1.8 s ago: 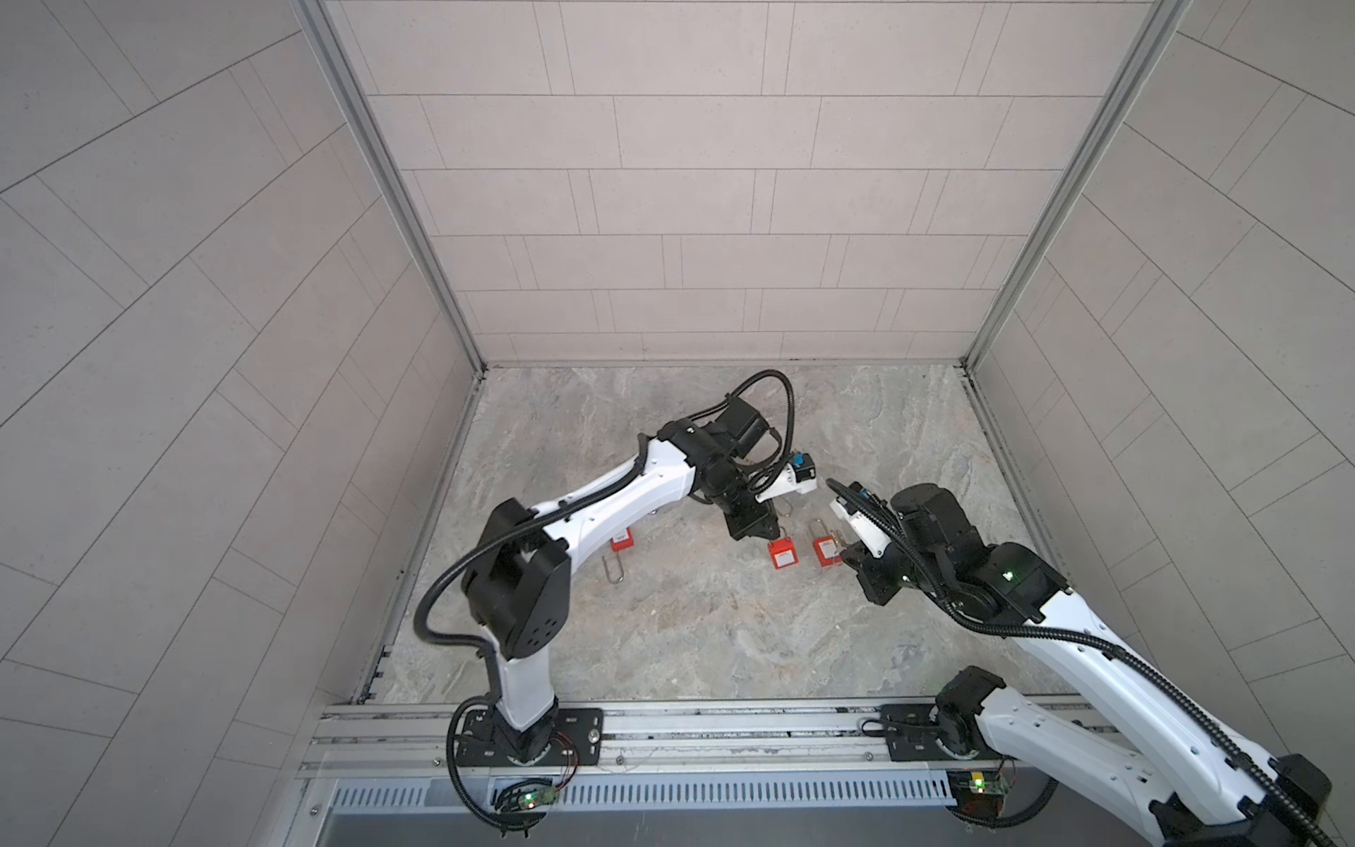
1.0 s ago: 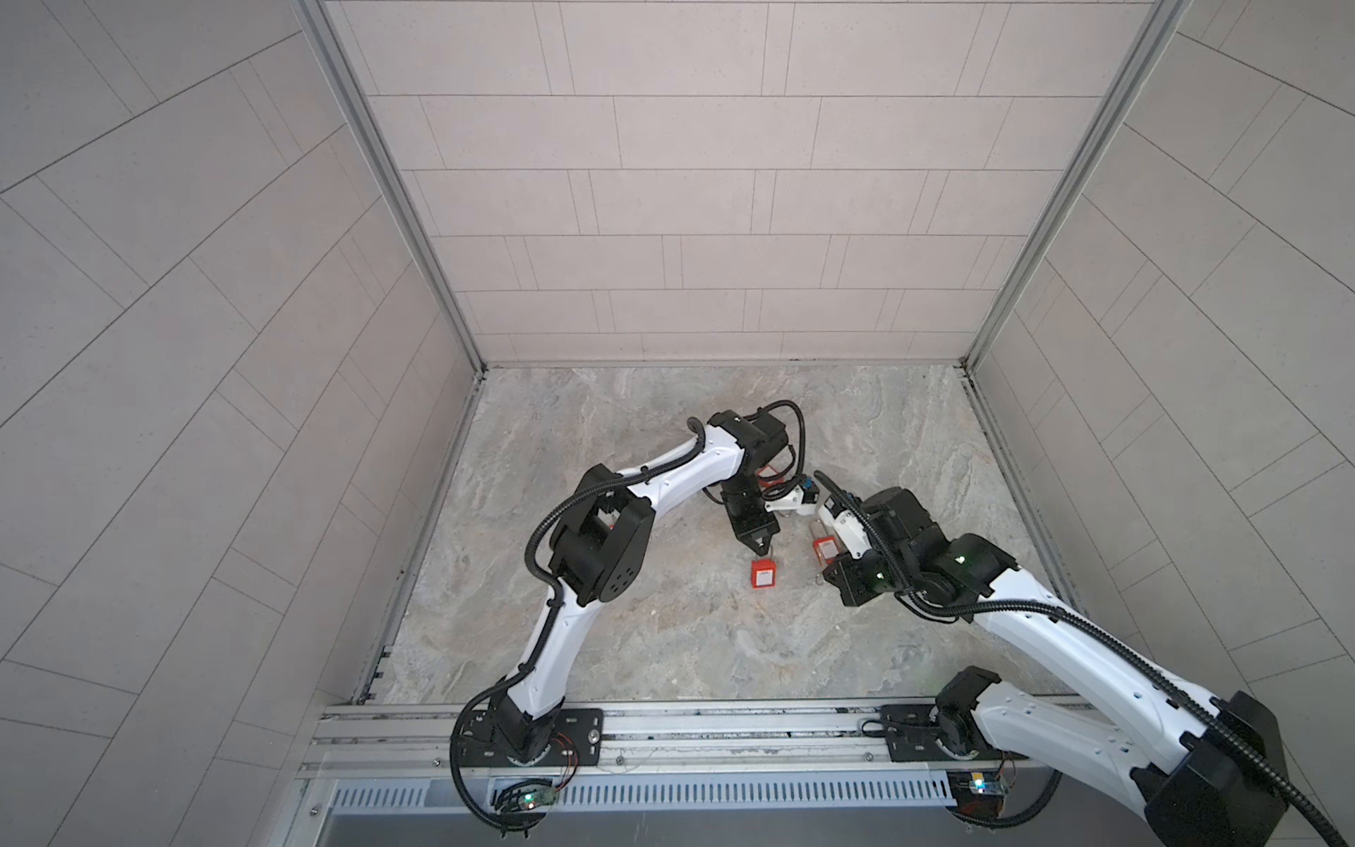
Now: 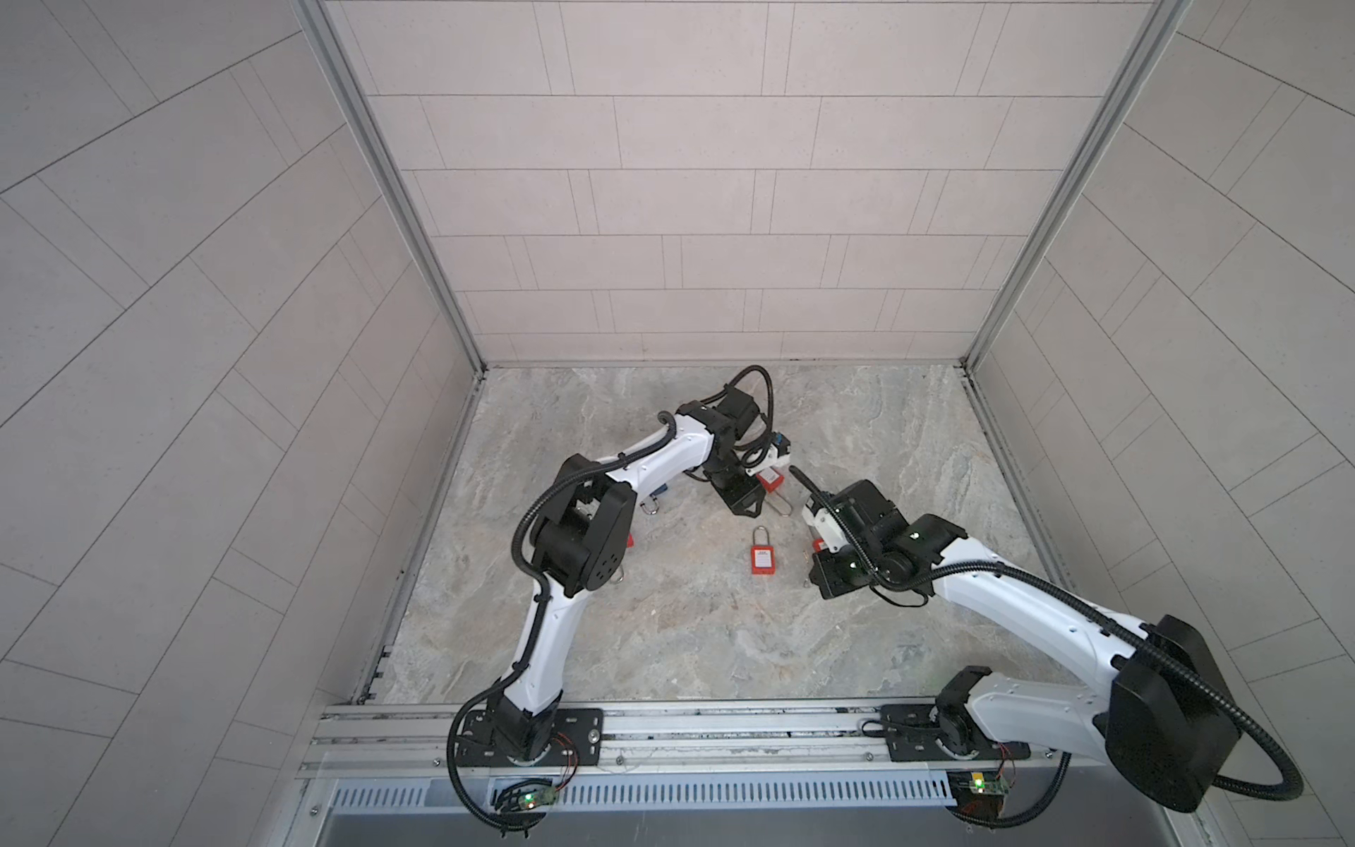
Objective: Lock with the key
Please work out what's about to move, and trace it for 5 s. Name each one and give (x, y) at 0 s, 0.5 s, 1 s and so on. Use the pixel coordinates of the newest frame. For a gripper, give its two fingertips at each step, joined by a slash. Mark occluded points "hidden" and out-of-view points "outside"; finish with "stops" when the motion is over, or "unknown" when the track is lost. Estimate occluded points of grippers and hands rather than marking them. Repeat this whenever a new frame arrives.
red padlock: (773, 489) (773, 489) (773, 489) (773, 489) (773, 489) (774, 491) (792, 485) (810, 489) stops
left gripper: (749, 517)/(762, 510) (677, 500)/(684, 489) (666, 518)/(672, 506) (654, 536)/(661, 523) (662, 539)/(668, 526) (668, 543)/(675, 531) (673, 544)/(680, 534) stops
right gripper: (809, 578)/(811, 570) (785, 570)/(790, 563) (782, 557)/(790, 553) (779, 544)/(790, 542) (760, 496)/(772, 491) (759, 486)/(771, 481) (785, 474)/(800, 470) (810, 480)/(823, 476) (822, 495)/(832, 487) stops

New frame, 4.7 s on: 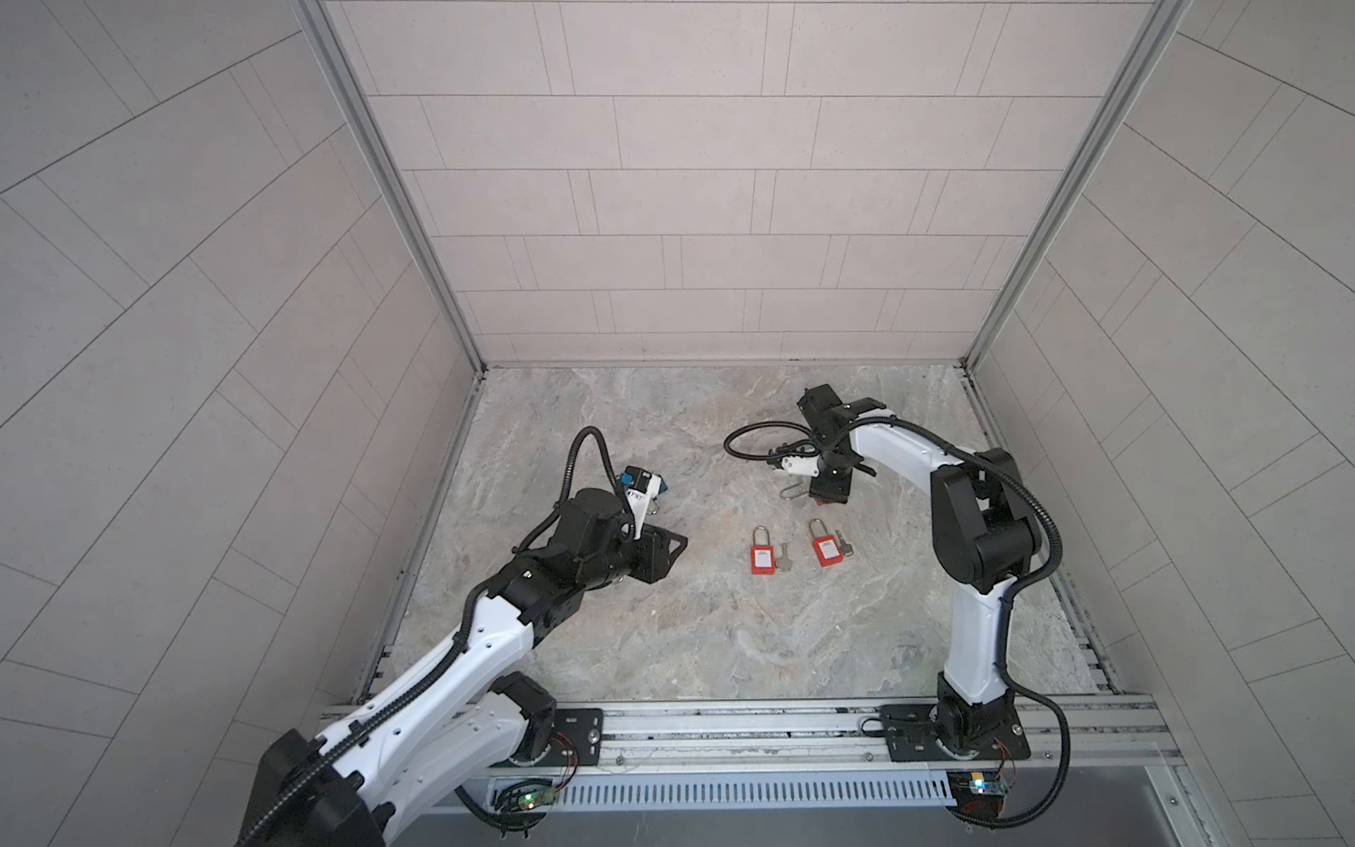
left gripper: (682, 548)/(688, 538) (684, 546)/(690, 536) (686, 546)/(692, 536) (687, 546)/(693, 536) (692, 536)/(698, 526) (704, 517)/(709, 510) (716, 519)/(720, 513) (721, 528)/(724, 520) (724, 523)/(724, 510) (748, 538)/(749, 528) (765, 552)/(765, 545)
right gripper: (824, 502)/(830, 491) (819, 498)/(826, 487) (812, 499)/(819, 491) (813, 504)/(819, 495) (812, 496)/(817, 487) (800, 494)/(804, 483) (787, 531)/(788, 520) (784, 542)/(784, 531) (781, 540)/(781, 529) (806, 553)/(806, 542) (827, 563)/(827, 553)

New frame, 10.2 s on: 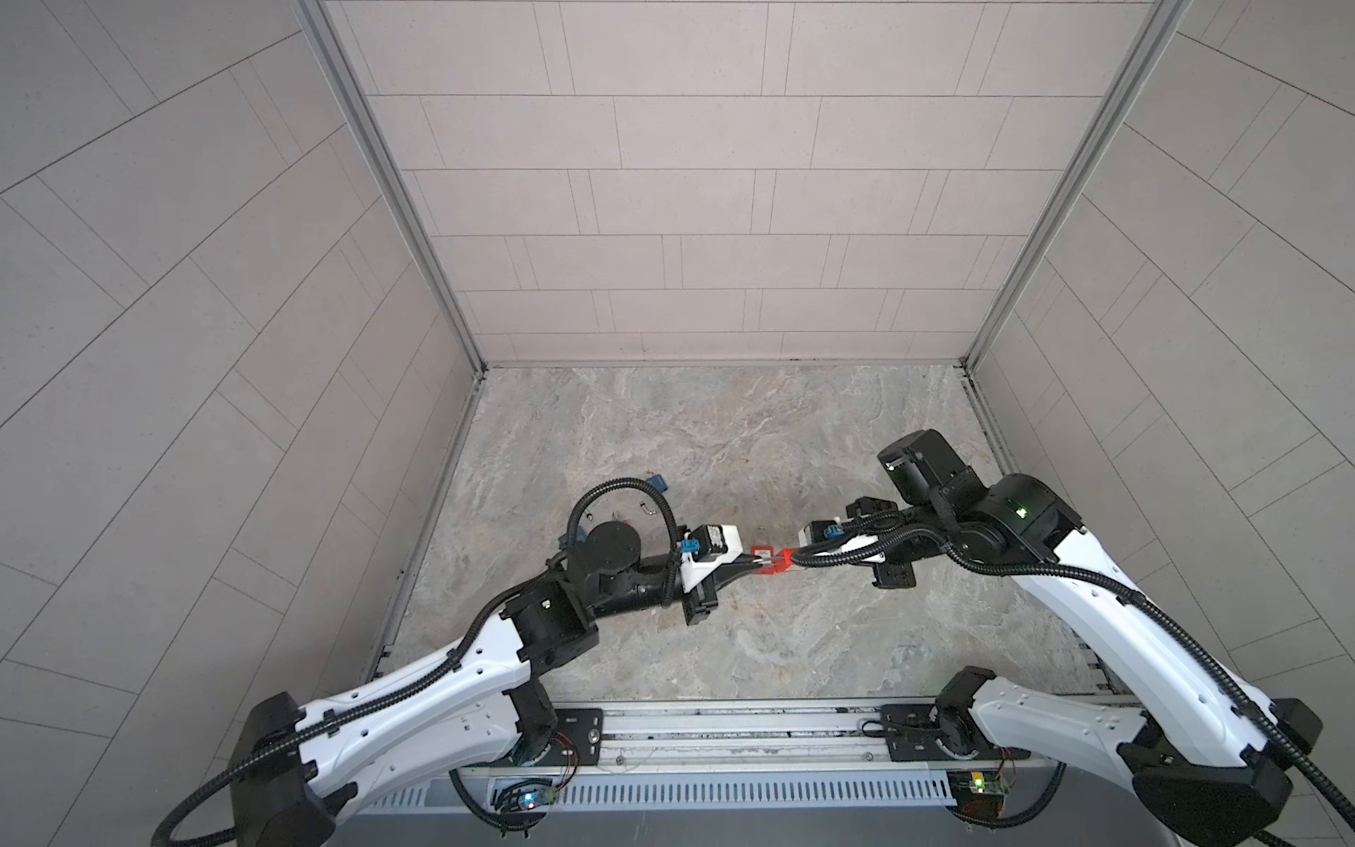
red padlock: (790, 559) (772, 548) (749, 535) (713, 535) (691, 557) (695, 571) (707, 571) stops
left gripper: (762, 565)/(762, 559) (746, 556)/(745, 550) (727, 543)/(724, 536) (699, 537)/(700, 530) (681, 551)/(688, 546) (687, 561)/(696, 559) (701, 555)/(709, 553) (708, 534)/(717, 531) (679, 518)/(687, 510) (641, 525)/(647, 514) (630, 533)/(637, 522)
right gripper: (819, 561)/(819, 553) (827, 557)/(827, 549) (833, 553)/(834, 545) (825, 546)/(828, 539) (806, 543)/(810, 536) (796, 548)/(800, 539) (800, 545)/(804, 537) (799, 548)/(803, 540) (758, 554)/(762, 547) (726, 567)/(732, 562) (724, 572)/(730, 568)

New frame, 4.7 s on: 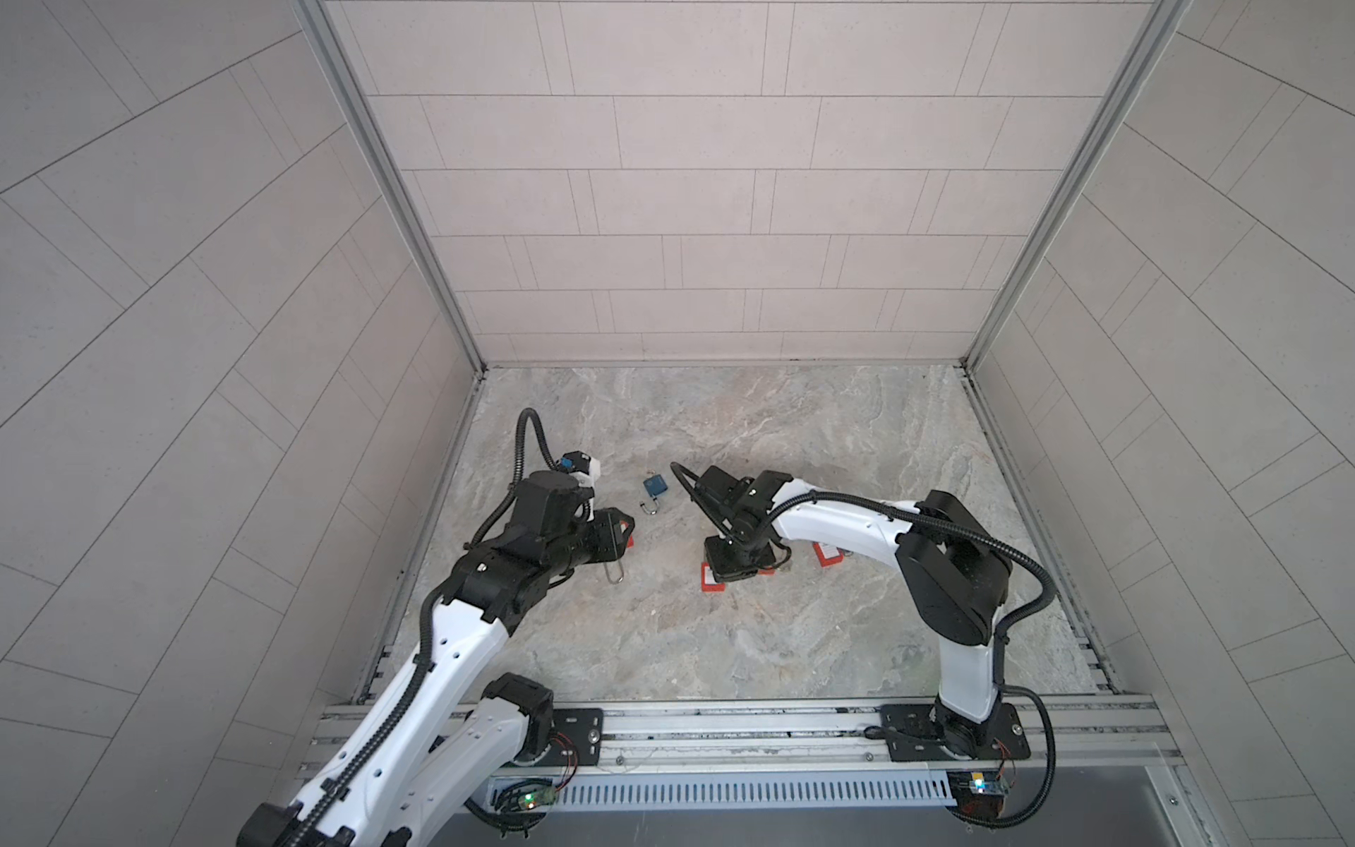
left gripper: (629, 531)/(635, 521) (631, 534)/(638, 524) (633, 536)/(639, 525) (628, 526)/(634, 515) (609, 521)/(613, 508) (606, 531)/(610, 519) (605, 535)/(609, 522) stops
right gripper: (722, 574)/(728, 570) (725, 572)/(732, 568) (724, 562)/(733, 558) (687, 514)/(699, 509) (641, 502)/(656, 495) (640, 500)/(655, 494) (641, 500)/(656, 493) (643, 500)/(657, 493) (645, 500)/(659, 494) (649, 501)/(662, 495) (669, 498)/(682, 491)

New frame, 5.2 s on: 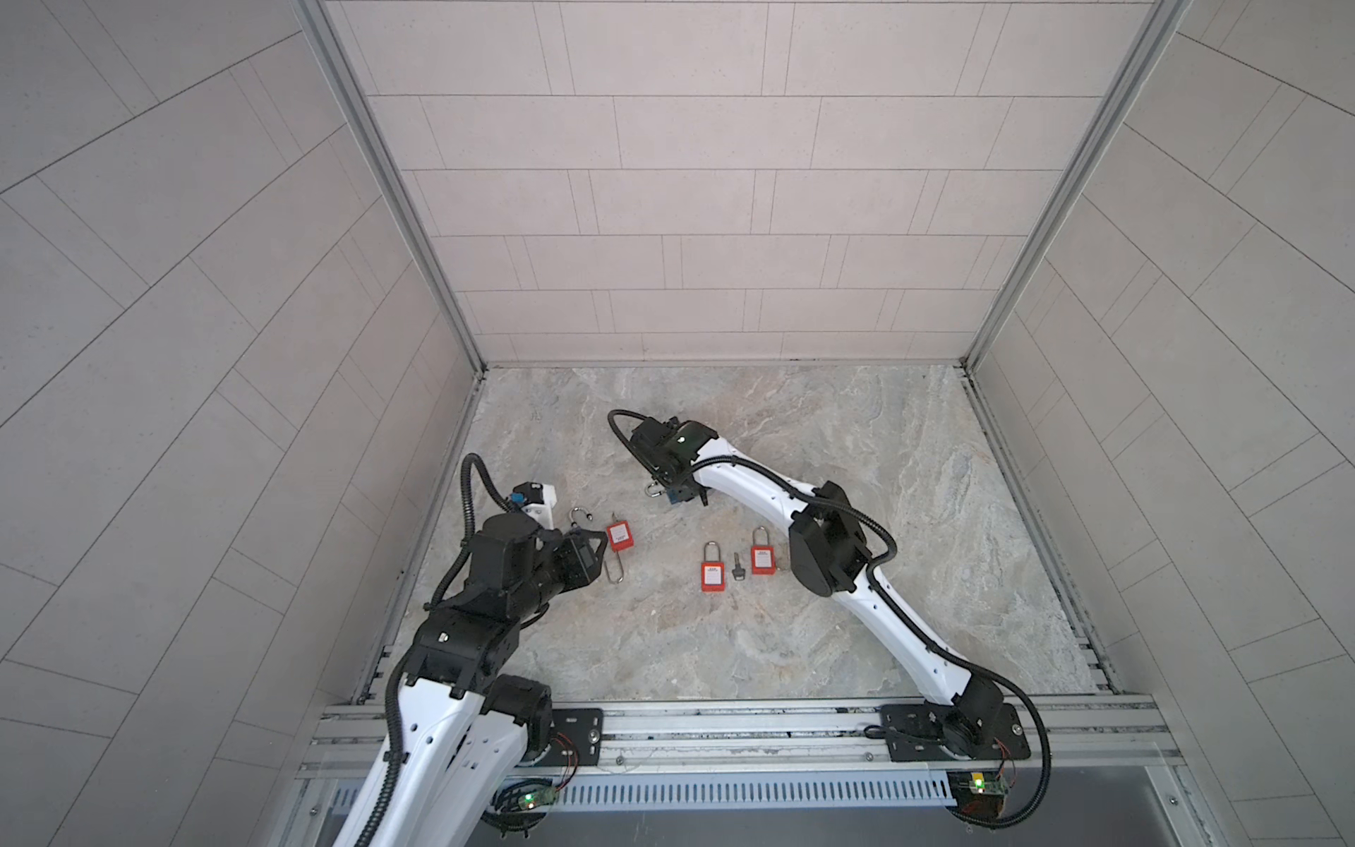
blue padlock with keys: (675, 493) (675, 493) (674, 493) (673, 494) (673, 495) hidden hidden hidden hidden hidden (758, 512)
left gripper: (601, 546)/(606, 534) (603, 545)/(607, 532) (605, 544)/(609, 531) (606, 543)/(611, 531) (606, 542)/(612, 529) (607, 541)/(612, 528) (608, 540)/(612, 527) (608, 541)/(613, 529) (615, 537)/(620, 526) (642, 534)/(648, 524) (690, 535)/(696, 528)
right gripper: (673, 500)/(686, 493) (677, 507)/(688, 499) (673, 505)/(682, 495) (670, 505)/(679, 494) (669, 506)/(677, 495) (665, 515)/(673, 504) (661, 523)/(669, 512) (657, 514)/(666, 504) (668, 506)/(675, 495) (700, 504)/(705, 493) (746, 516)/(749, 504)

